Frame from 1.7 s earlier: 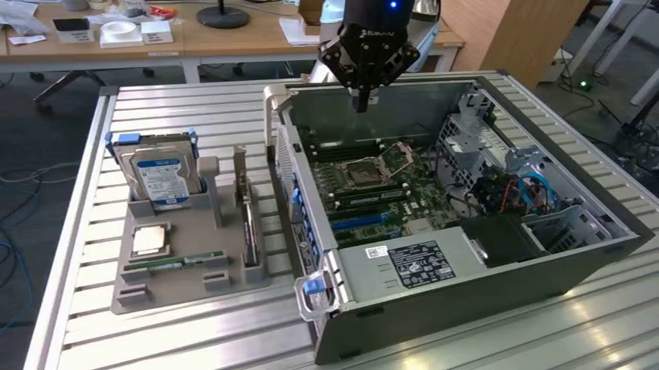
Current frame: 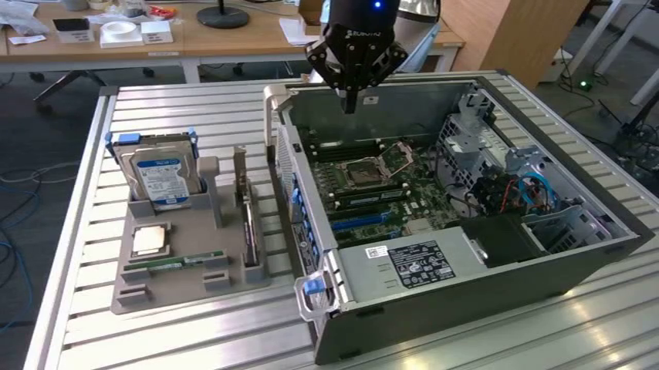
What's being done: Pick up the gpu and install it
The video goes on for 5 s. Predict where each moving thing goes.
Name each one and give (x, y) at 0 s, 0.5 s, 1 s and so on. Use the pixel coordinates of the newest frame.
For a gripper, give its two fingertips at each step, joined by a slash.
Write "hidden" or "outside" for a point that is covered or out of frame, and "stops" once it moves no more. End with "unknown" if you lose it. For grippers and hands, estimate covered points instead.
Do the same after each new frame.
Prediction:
gripper: (347, 109)/(347, 109) (342, 110)/(342, 110) (338, 110)/(337, 110) (334, 110)/(334, 110) (330, 111)/(330, 111) (326, 111)/(325, 111) (321, 112)/(321, 112) (317, 112)/(317, 112) (313, 113)/(312, 113) (306, 114)/(306, 114) (300, 115)/(299, 115)

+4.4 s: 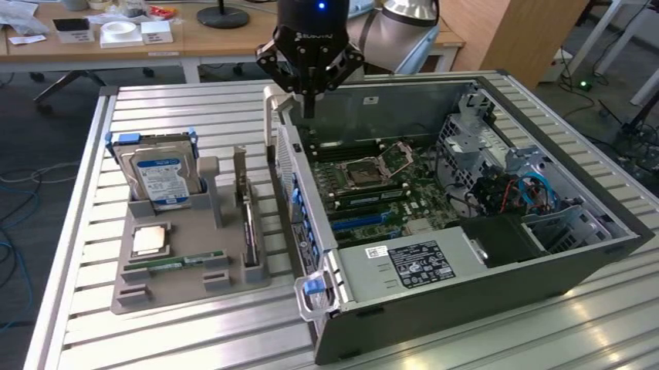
gripper: (308, 114)/(307, 114) (301, 114)/(301, 114) (294, 115)/(293, 115) (285, 117)/(285, 117) (276, 118)/(275, 118) (266, 119)/(266, 119) (259, 120)/(258, 120) (250, 121)/(250, 121) stops

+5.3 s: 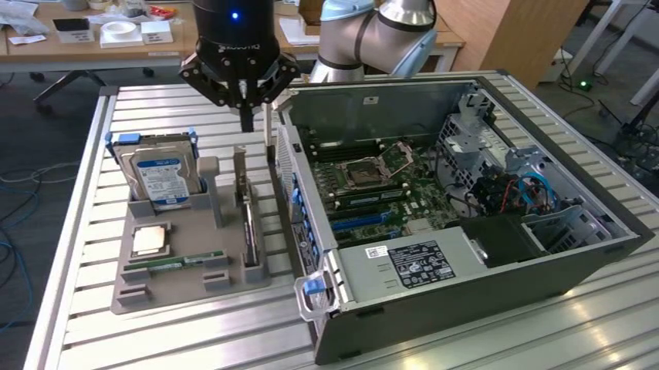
gripper: (247, 127)/(247, 127) (248, 132)/(248, 132) (248, 138)/(248, 138) (247, 142)/(246, 142) (245, 145)/(244, 145) (242, 147)/(241, 147) (239, 147)/(238, 147) (239, 147)/(238, 147) (239, 147)/(238, 147) (239, 147)/(238, 147) (244, 147)/(232, 148)

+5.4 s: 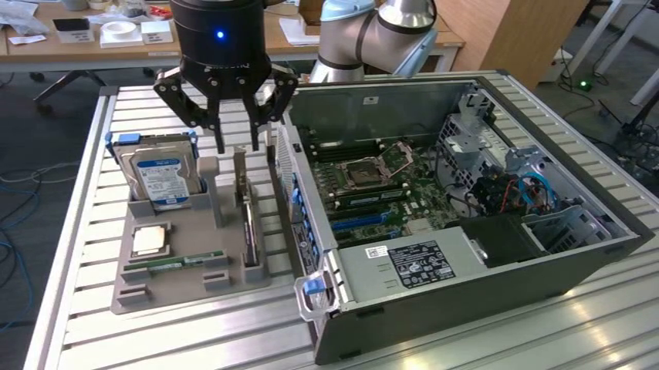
gripper: (250, 146)/(226, 148) (254, 145)/(222, 148) (255, 149)/(222, 152) (255, 155)/(223, 157) (255, 156)/(223, 159) (255, 156)/(223, 159) (255, 159)/(224, 162) (256, 164)/(225, 167) (256, 167)/(225, 170) stops

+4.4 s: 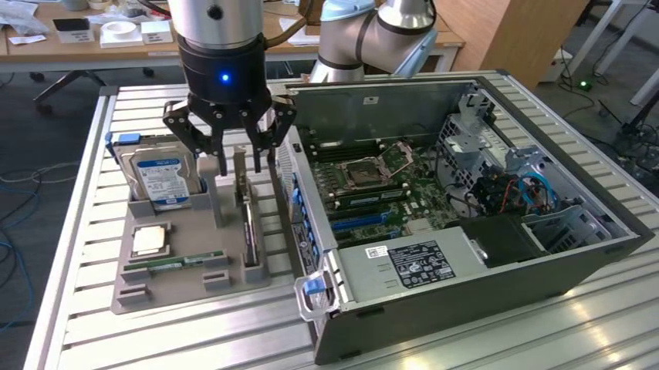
gripper: (256, 167)/(225, 170) (256, 170)/(226, 173) (257, 175)/(227, 178) (257, 179)/(227, 182) (257, 184)/(228, 187) (258, 188)/(229, 191) (258, 189)/(229, 192) (258, 191)/(229, 194) (258, 195)/(230, 198) (258, 199)/(231, 202) (258, 202)/(231, 205)

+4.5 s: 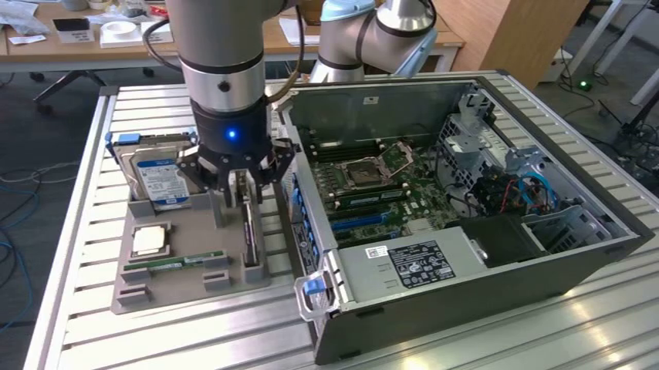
gripper: (258, 199)/(231, 202) (258, 202)/(231, 205) (259, 205)/(232, 209) (259, 207)/(232, 210) (259, 209)/(232, 213) (259, 211)/(233, 215) (259, 213)/(233, 216) (259, 215)/(233, 218) stops

